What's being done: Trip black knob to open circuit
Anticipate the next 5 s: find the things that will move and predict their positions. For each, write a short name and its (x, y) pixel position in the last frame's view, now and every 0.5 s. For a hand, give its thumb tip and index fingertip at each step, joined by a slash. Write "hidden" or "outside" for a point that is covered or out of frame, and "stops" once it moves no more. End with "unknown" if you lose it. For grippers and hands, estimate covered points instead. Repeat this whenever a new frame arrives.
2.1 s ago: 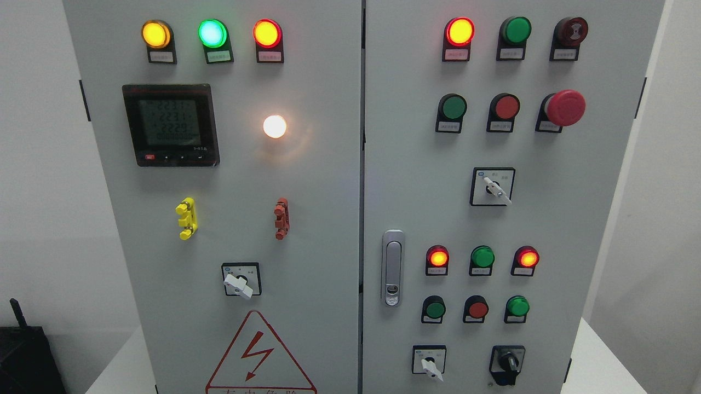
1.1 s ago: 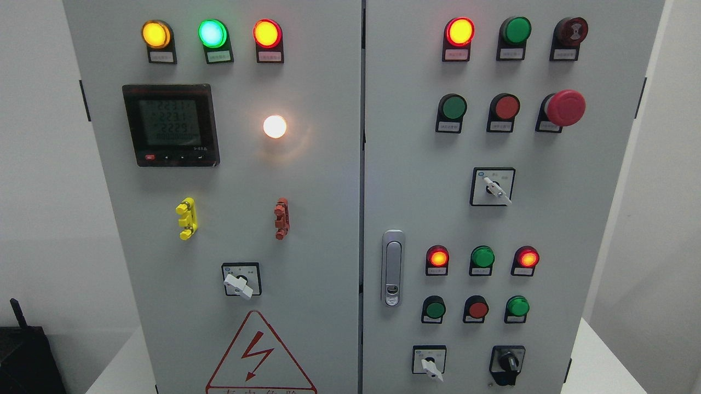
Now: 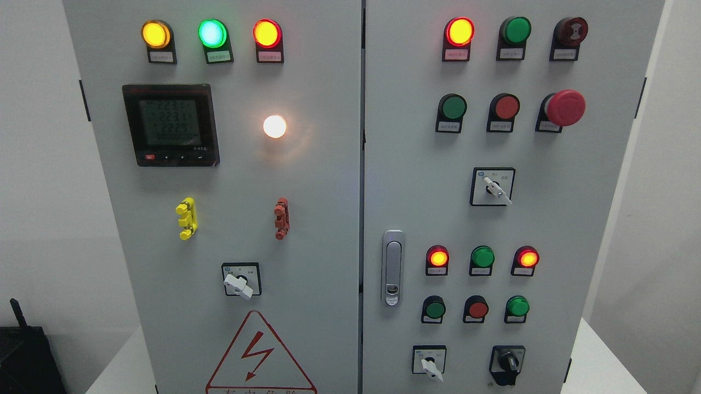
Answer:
robot hand: outside outside outside outside outside outside outside outside (525, 393)/(534, 390) (518, 393)/(527, 384) (514, 393)/(523, 381)

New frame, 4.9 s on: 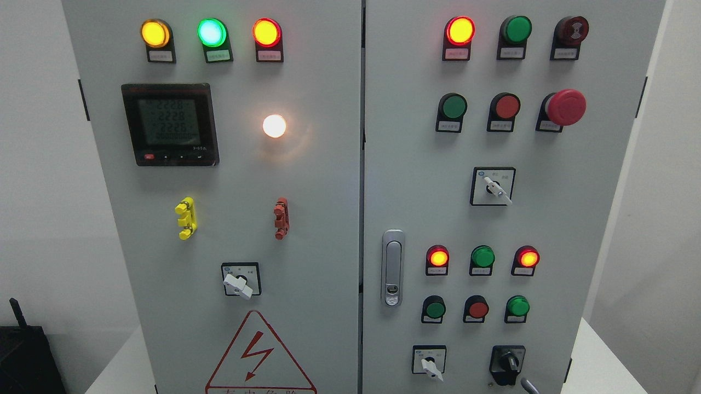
robot hand: (515, 393)/(524, 381) (512, 393)/(520, 379) (509, 393)/(518, 379) (507, 393)/(516, 379) (502, 393)/(510, 379) (497, 393)/(506, 379) (498, 393)/(506, 379) (498, 393)/(507, 379) (499, 393)/(508, 379) (502, 393)/(511, 379) (505, 393)/(514, 379)

